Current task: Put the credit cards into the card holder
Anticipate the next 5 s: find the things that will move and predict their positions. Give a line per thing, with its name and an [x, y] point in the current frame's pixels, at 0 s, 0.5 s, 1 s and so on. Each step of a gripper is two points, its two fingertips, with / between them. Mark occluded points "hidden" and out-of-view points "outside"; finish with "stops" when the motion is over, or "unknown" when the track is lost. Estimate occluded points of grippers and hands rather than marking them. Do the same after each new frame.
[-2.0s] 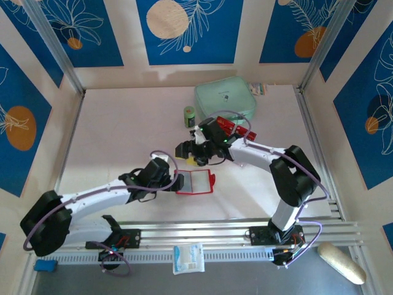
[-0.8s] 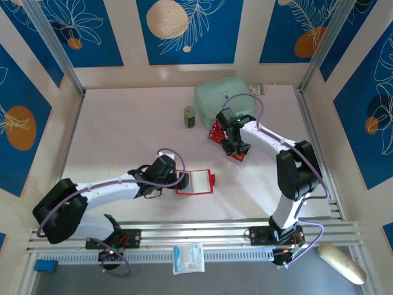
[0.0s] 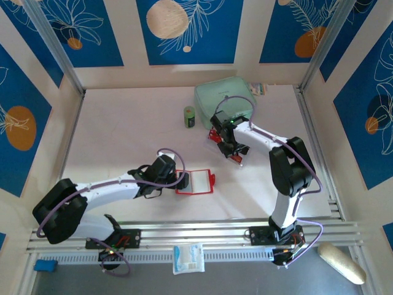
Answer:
red credit card: [234, 156] [221, 161] [209, 165] [198, 171] [196, 174] [196, 175] [196, 176] [195, 178] [194, 180] stops
robot's left gripper: [164, 176]/[184, 178] [164, 175]/[184, 177] [165, 173]/[186, 176] [161, 180]/[181, 183] [156, 182]/[177, 185] stops
robot's right gripper: [233, 151]/[235, 150] [232, 145]/[232, 144] [214, 144]/[214, 144] [202, 167]/[203, 167] [201, 171]/[201, 171] [202, 171]/[202, 171] [202, 173]/[202, 173] [200, 175]/[201, 176] [201, 177]/[201, 177] stops

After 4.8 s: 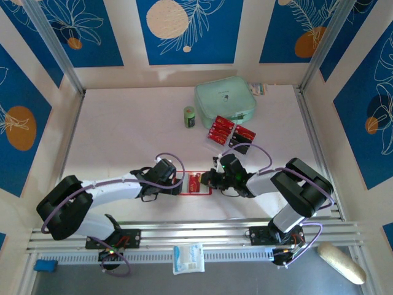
red credit card: [194, 183] [193, 183] [193, 183] [193, 183] [187, 183] [184, 183] stops
robot's left gripper: [156, 182]/[176, 185] [156, 182]/[176, 185] [156, 182]/[177, 185] [154, 183]/[175, 186] [154, 182]/[175, 185] [148, 181]/[169, 182] [146, 183]/[168, 185] [146, 183]/[168, 184] [146, 183]/[168, 184] [146, 183]/[168, 184] [149, 173]/[170, 173]
robot's right gripper: [200, 180]/[201, 180] [197, 179]/[197, 179] [197, 180]/[203, 182] [196, 179]/[199, 180] [188, 181]/[189, 181] [190, 178]/[191, 178] [191, 182]/[192, 182] [188, 181]/[188, 181] [188, 180]/[189, 180] [189, 185]/[189, 185] [198, 166]/[198, 166]

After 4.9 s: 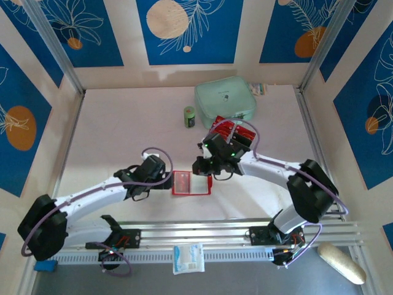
robot's left gripper: [146, 178]/[168, 178] [161, 170]/[181, 170] [168, 176]/[188, 177] [168, 178]/[189, 179] [170, 177]/[191, 178] [170, 179]/[190, 181] [170, 179]/[189, 181] [170, 179]/[188, 181] [168, 180]/[187, 182] [153, 179]/[174, 180] [147, 180]/[169, 180]
robot's right gripper: [194, 171]/[195, 171] [203, 167]/[204, 167] [201, 174]/[201, 174] [200, 176]/[200, 176] [196, 177]/[196, 177] [196, 177]/[197, 177] [197, 176]/[202, 177] [195, 177]/[200, 178] [193, 178]/[198, 179] [181, 176]/[192, 178] [171, 178]/[182, 180]

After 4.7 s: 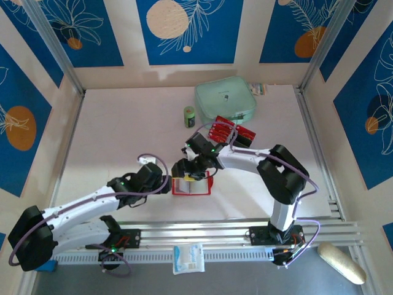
robot's left gripper: [146, 180]/[167, 180] [149, 179]/[171, 180] [152, 179]/[173, 179] [177, 163]/[197, 167] [173, 171]/[193, 175] [167, 174]/[188, 177] [166, 175]/[187, 179] [167, 177]/[187, 180] [169, 179]/[188, 182] stops
robot's right gripper: [174, 177]/[185, 178] [170, 176]/[181, 179] [177, 158]/[187, 161] [208, 147]/[218, 152] [204, 167]/[212, 170] [198, 178]/[202, 179] [199, 176]/[201, 177] [193, 174]/[195, 175] [196, 173]/[198, 174] [200, 175]/[202, 176] [194, 177]/[196, 177]

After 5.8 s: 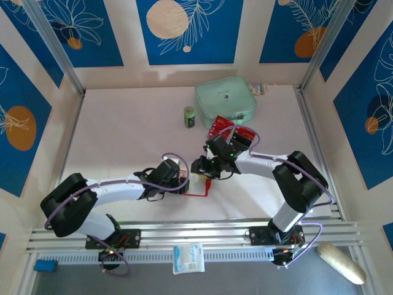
black credit card: [239, 146] [239, 146] [239, 146] [239, 146] [239, 146] hidden [239, 146] [238, 147] [237, 148] [236, 150] [233, 152]
robot's left gripper: [169, 181]/[185, 184] [169, 181]/[186, 184] [166, 178]/[185, 181] [158, 180]/[178, 183] [156, 182]/[177, 185] [153, 184]/[174, 186] stops
robot's right gripper: [193, 172]/[199, 174] [191, 175]/[198, 177] [180, 171]/[191, 176] [173, 170]/[185, 176] [172, 169]/[184, 176] [177, 164]/[189, 170] [218, 142]/[228, 143] [235, 143]/[241, 141] [237, 142]/[242, 140] [235, 144]/[240, 142] [234, 146]/[237, 144]

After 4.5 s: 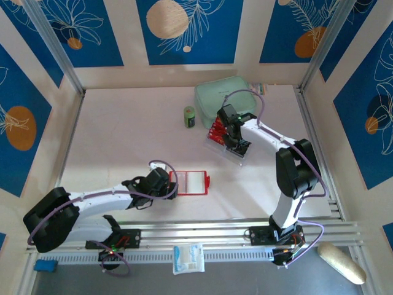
black credit card: [236, 150] [233, 152] [232, 152] [231, 153] [231, 153] [223, 158] [213, 165] [203, 172] [197, 174] [193, 176] [191, 177]
robot's right gripper: [235, 144]/[240, 142] [234, 146]/[237, 144] [232, 146]/[235, 144] [232, 147]/[236, 144] [233, 148]/[235, 147] [232, 146]/[232, 146] [221, 141]/[221, 141] [209, 168]/[209, 168] [197, 175]/[198, 175] stops

